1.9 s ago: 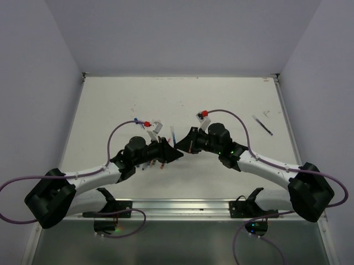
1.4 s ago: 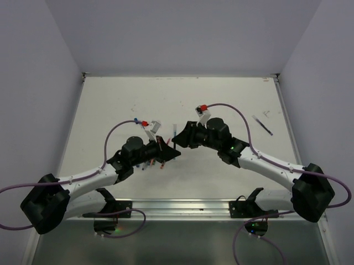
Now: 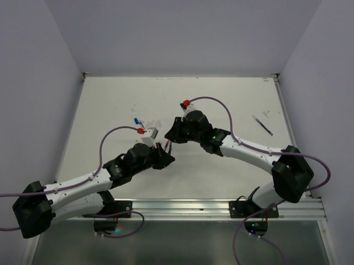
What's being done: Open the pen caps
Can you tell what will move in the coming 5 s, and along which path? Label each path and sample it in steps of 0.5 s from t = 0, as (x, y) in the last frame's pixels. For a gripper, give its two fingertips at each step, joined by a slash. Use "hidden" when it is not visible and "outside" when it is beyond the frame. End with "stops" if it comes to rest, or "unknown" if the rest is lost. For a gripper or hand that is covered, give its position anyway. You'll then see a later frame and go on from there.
blue pen: (170, 147) (162, 152) (144, 127) (156, 138) (169, 150) (175, 156) (177, 160) stops
robot's left gripper: (173, 158)/(173, 158) (165, 161)/(166, 161) (148, 136)/(149, 136) (153, 148)/(153, 148) (172, 161)/(172, 161) (175, 165)/(175, 165) (170, 162)/(175, 163) (168, 161)/(176, 163) (180, 155)/(188, 160) (183, 160)/(191, 165) (184, 157)/(191, 163)
robot's right gripper: (167, 135)/(169, 135) (171, 116)/(173, 116) (164, 127)/(166, 127) (159, 124)/(164, 125) (192, 110)/(199, 113) (215, 110)/(224, 113) (224, 116)/(232, 119) (234, 117)/(244, 122) (251, 117)/(264, 124) (251, 116)/(265, 121) (254, 120)/(265, 124)

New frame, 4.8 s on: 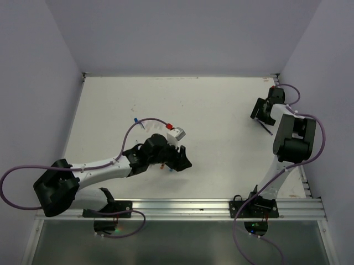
dark purple pen: (264, 126) (263, 128) (253, 130) (227, 133) (201, 139) (186, 142) (182, 140) (181, 142) (179, 144) (172, 150) (158, 151)
clear pen cap: (255, 118) hidden hidden hidden (201, 124) (185, 129) (183, 129) hidden hidden hidden hidden
robot's left gripper: (184, 159)/(191, 164) (182, 155)/(189, 161) (179, 157)/(187, 162) (178, 161)/(184, 165) (184, 160)/(191, 163) (187, 154)/(194, 156) (187, 153)/(188, 154) (185, 156)/(186, 157) (183, 158)/(183, 158) (176, 161)/(176, 161) (164, 162)/(164, 162)
robot's right gripper: (253, 118)/(265, 122) (255, 123)/(264, 126) (254, 126)/(254, 126) (232, 121)/(233, 121) (199, 133)/(199, 133) (185, 139)/(185, 139) (181, 139)/(185, 139) (177, 134)/(182, 134) (176, 135)/(177, 135) (169, 130)/(170, 130) (174, 119)/(176, 119)

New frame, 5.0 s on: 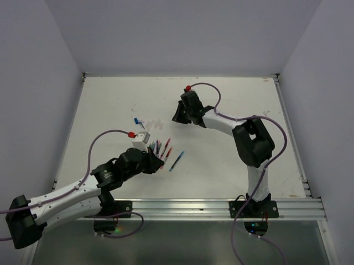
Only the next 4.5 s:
dark purple pen: (157, 151) (147, 142) (159, 145) (172, 155) (182, 158) (179, 158) hidden hidden (176, 155) (176, 155)
robot's left gripper: (163, 162)/(163, 162) (152, 152)/(153, 152) (162, 156)/(163, 156) (177, 170)/(177, 170) (182, 168)/(182, 168) (178, 161)/(178, 162) (171, 158)/(173, 159) (169, 157)/(173, 158) (160, 160)/(168, 162) (172, 156)/(181, 159)
robot's right gripper: (174, 119)/(175, 120) (168, 124)/(171, 124) (163, 124)/(170, 125) (201, 111)/(212, 114) (206, 128)/(217, 130) (206, 131)/(217, 133) (205, 133)/(215, 135) (204, 133)/(215, 135) (203, 137)/(216, 139) (203, 142)/(219, 145)

